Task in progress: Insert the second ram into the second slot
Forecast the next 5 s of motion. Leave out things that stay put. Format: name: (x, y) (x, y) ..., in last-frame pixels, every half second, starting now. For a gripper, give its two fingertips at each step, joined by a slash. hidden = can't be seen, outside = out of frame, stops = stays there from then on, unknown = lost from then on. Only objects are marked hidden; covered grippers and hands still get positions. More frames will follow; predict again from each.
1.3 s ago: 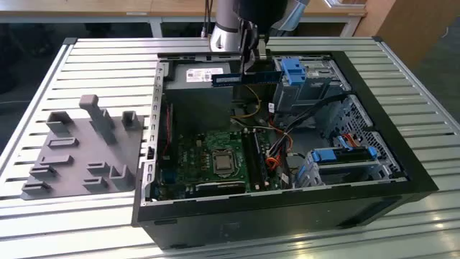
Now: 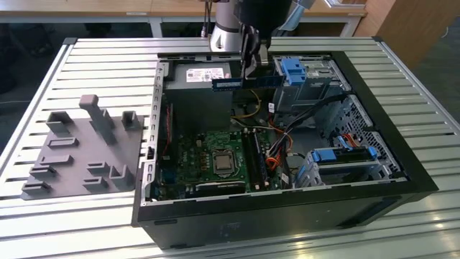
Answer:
blue RAM stick: (248, 83) (248, 84) (248, 86) (249, 87) (249, 89) (249, 90) (249, 90) (249, 91) (249, 92) (249, 94) (249, 97)
gripper: (246, 91)/(246, 93) (246, 92)/(246, 93) (246, 95)/(247, 96) (246, 96)/(246, 98) (246, 97)/(246, 99) (247, 98)/(246, 100) (247, 99)/(246, 100) (247, 99)/(246, 101) (247, 100)/(246, 101) (246, 102)/(245, 103) (246, 106)/(245, 107)

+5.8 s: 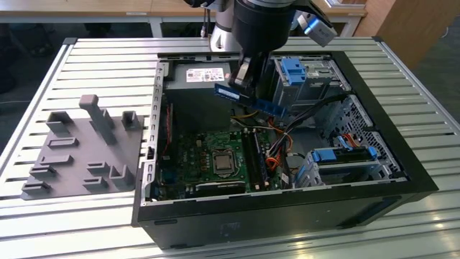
blue RAM stick: (249, 101) (250, 102) (250, 103) (250, 104) (250, 105) (250, 106) (249, 107) (249, 108) (249, 110) (249, 113) (249, 116)
gripper: (247, 109)/(246, 110) (247, 110)/(246, 111) (247, 111)/(246, 112) (248, 112)/(246, 113) (248, 113)/(246, 114) (248, 114)/(246, 115) (248, 115)/(246, 116) (248, 116)/(246, 117) stops

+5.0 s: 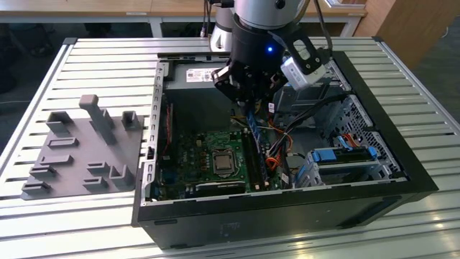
blue RAM stick: (249, 116) (250, 119) (250, 122) (251, 125) (251, 128) (252, 131) (252, 134) (253, 137) (254, 140) stops
gripper: (249, 119)/(246, 120) (249, 121)/(246, 121) (250, 123)/(248, 123) (250, 125)/(248, 126) (251, 127)/(249, 127) (251, 130)/(249, 130) (252, 133)/(250, 133) (252, 138)/(250, 138) (253, 141)/(250, 141) stops

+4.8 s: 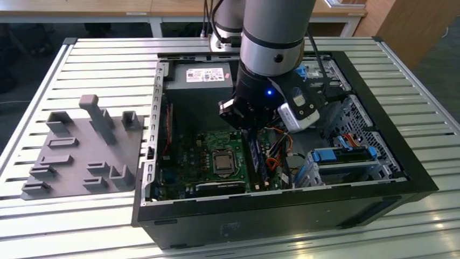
blue RAM stick: (254, 143) (255, 144) (256, 146) (256, 148) (256, 149) (255, 150) (255, 151) stops
gripper: (253, 145)/(250, 145) (254, 145)/(252, 145) (256, 147)/(254, 148) (256, 149)/(254, 149) (255, 151)/(253, 151) (255, 151)/(253, 151) (256, 153)/(254, 154) (255, 155)/(253, 155) stops

